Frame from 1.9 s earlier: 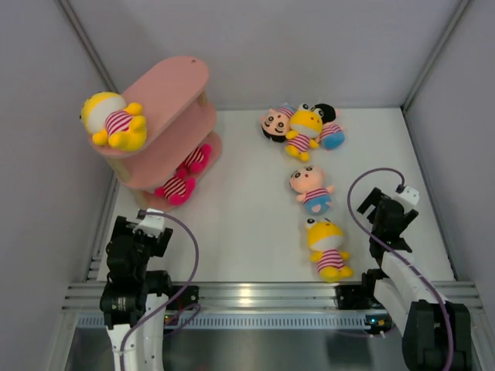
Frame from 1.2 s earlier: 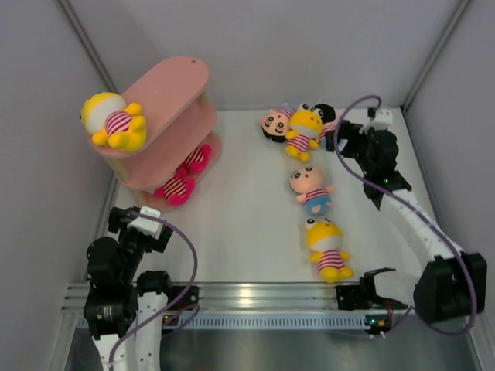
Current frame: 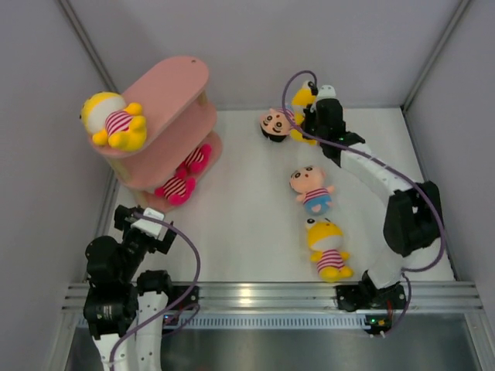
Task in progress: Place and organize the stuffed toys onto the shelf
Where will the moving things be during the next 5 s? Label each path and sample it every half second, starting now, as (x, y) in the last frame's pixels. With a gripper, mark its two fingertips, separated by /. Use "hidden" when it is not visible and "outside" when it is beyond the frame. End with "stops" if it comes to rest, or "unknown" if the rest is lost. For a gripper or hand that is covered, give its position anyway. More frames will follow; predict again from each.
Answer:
yellow frog plush: (308, 113) (212, 176) (192, 208) (188, 210) (183, 206) (181, 204) (178, 203) (183, 160) (179, 89) (166, 71) (148, 82)
robot's left gripper: (140, 206)/(171, 221) (160, 209)/(188, 230) (165, 210)/(193, 232) (176, 215)/(189, 226) (178, 215)/(181, 217) (176, 212)/(179, 213) (173, 211)/(176, 213) (149, 201)/(181, 216) (145, 204)/(176, 217) (153, 207)/(183, 221) (154, 207)/(183, 222)
robot's right gripper: (302, 125)/(303, 125) (217, 188)/(218, 187) (207, 221)/(207, 220) (202, 222)/(202, 220) (212, 238)/(214, 203) (217, 231)/(221, 206) (206, 228)/(208, 209) (208, 190)/(208, 189) (205, 84)/(206, 84) (183, 88)/(184, 87) (168, 100)/(169, 100)

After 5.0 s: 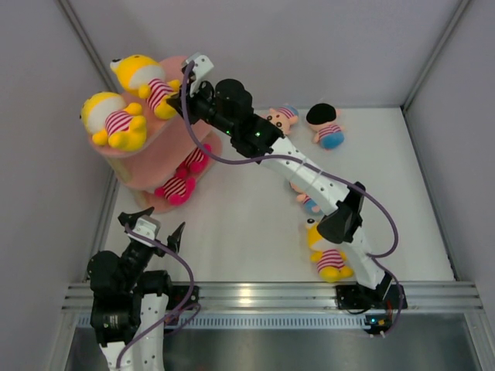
yellow frog plush: (328, 249) (328, 249) (328, 249) (328, 249) (327, 251) (293, 240) (214, 218) (209, 219) (201, 209) (196, 197) (195, 192)
robot's left gripper: (154, 207)/(183, 222) (154, 207)/(184, 222) (154, 207)/(183, 222) (149, 207)/(180, 220) (149, 207)/(180, 220) (162, 208)/(190, 227) (173, 211)/(199, 236) (188, 222)/(189, 223) (178, 207)/(180, 208) (174, 194)/(175, 195) (171, 190)/(172, 191)
robot's right gripper: (167, 101)/(168, 100) (161, 109)/(176, 96) (181, 115)/(205, 91) (300, 154)/(327, 153) (318, 220)/(341, 221) (292, 225)/(293, 225) (202, 203)/(202, 202) (195, 219)/(197, 211) (245, 214)/(255, 198) (231, 232)/(234, 206) (220, 217)/(228, 195)

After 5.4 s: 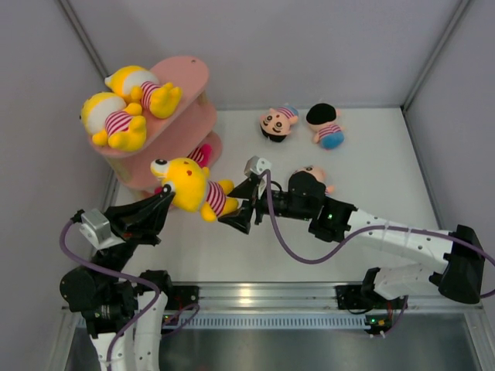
yellow frog plush: (193, 188) (190, 180) (199, 52) (191, 41) (181, 46) (177, 46) (171, 50) (174, 52) (174, 57) (174, 60) (174, 61)
robot's left gripper: (170, 189)/(171, 191) (161, 184)/(169, 189) (150, 187)/(182, 204) (154, 192)/(185, 207) (154, 193)/(185, 208) (154, 193)/(185, 208) (154, 193)/(185, 209) (154, 193)/(185, 209) (154, 194)/(185, 209) (154, 194)/(185, 209) (135, 195)/(168, 201)
robot's right gripper: (218, 217)/(226, 194) (222, 197)/(222, 196) (230, 77)/(231, 76) (214, 76)/(215, 75) (203, 75)/(205, 75) (200, 79)/(203, 78) (195, 81)/(198, 79) (199, 84)/(202, 82) (194, 89)/(205, 83) (198, 98)/(220, 85) (289, 128)/(316, 125)

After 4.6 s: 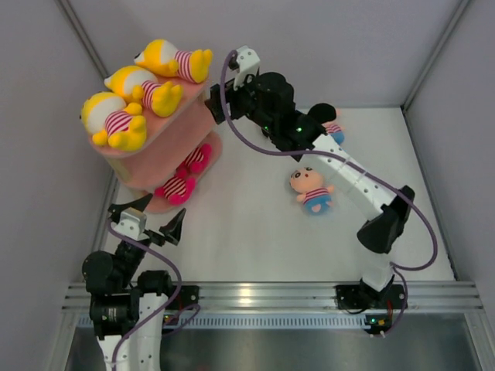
boy doll with blue shorts: (312, 189) (312, 189) (310, 187) (287, 170) (206, 134) (190, 124) (186, 121) stops
boy doll with blue shorts: (326, 125) (326, 125) (326, 125) (326, 125) (326, 125) (326, 125) (326, 125) (326, 125) (326, 125) (324, 125) (316, 111)
robot's left gripper: (152, 194)/(184, 208) (134, 195)/(168, 202) (127, 198)/(161, 202) (114, 206)/(148, 205) (114, 207)/(148, 205) (114, 207)/(148, 205) (126, 203)/(160, 206) (164, 195)/(191, 211) (173, 194)/(197, 212) (171, 193)/(196, 210) (154, 191)/(184, 205)
robot's right gripper: (205, 102)/(230, 87) (302, 158)/(327, 159) (314, 197)/(328, 199) (291, 171)/(292, 171) (218, 142)/(219, 141) (200, 127)/(202, 126) (207, 127)/(225, 120) (311, 111)/(329, 117) (338, 123)/(348, 139) (331, 130)/(336, 143) (337, 139)/(338, 139)

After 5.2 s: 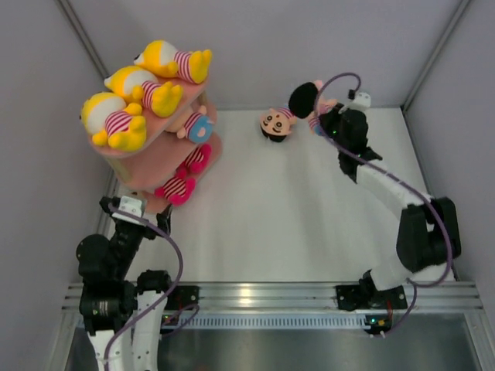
boy doll with blue shorts: (187, 121) (187, 121) (187, 121) (187, 121) (191, 117) (194, 112) stops
boy doll with blue shorts: (313, 106) (247, 153) (192, 160) (169, 150) (171, 139) (174, 133) stops
boy doll with blue shorts: (278, 123) (278, 123) (278, 123) (278, 123) (278, 123) (278, 123) (278, 123) (278, 123) (278, 123) (277, 125) (250, 146)
robot's left gripper: (136, 192)/(170, 202) (89, 212)/(128, 206) (87, 219)/(124, 211) (85, 222)/(123, 213) (87, 221)/(124, 212) (89, 220)/(126, 212) (90, 220)/(127, 212) (95, 218)/(132, 212) (105, 213)/(141, 211) (112, 210)/(147, 211) (136, 204)/(159, 211)
robot's right gripper: (323, 117)/(325, 118) (263, 157)/(264, 156) (188, 169)/(189, 169) (173, 159)/(173, 158) (179, 145)/(179, 144) (181, 150)/(183, 142) (186, 165)/(191, 148) (219, 194)/(231, 168) (265, 124)/(287, 115) (270, 126)/(283, 125) (281, 150)/(282, 150)

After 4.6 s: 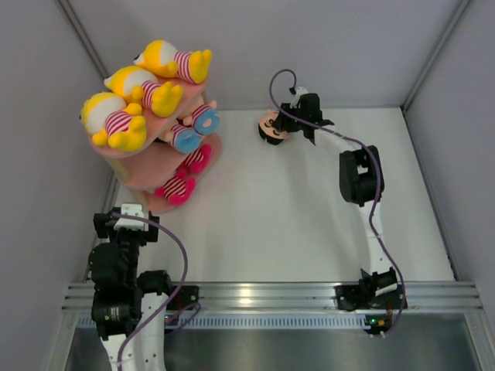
boy doll with blue shorts: (277, 125) (246, 150) (206, 178) (184, 193) (201, 203) (220, 210) (221, 203) (214, 184) (183, 166) (158, 164) (151, 161)
robot's left gripper: (114, 209)/(148, 211) (140, 203)/(164, 211) (168, 202)/(192, 222) (177, 211)/(179, 213) (197, 224)/(198, 226) (206, 225)/(207, 227) (197, 212)/(208, 233) (127, 198)/(162, 205) (68, 216)/(108, 205) (59, 218)/(100, 205) (59, 218)/(100, 205)
robot's right gripper: (272, 127)/(279, 127) (272, 149)/(273, 149) (203, 189)/(204, 189) (184, 199)/(185, 199) (225, 200)/(239, 178) (243, 216)/(252, 197) (240, 207)/(240, 206) (238, 189)/(239, 188) (194, 180)/(195, 180) (171, 178)/(172, 178) (161, 167)/(162, 167)

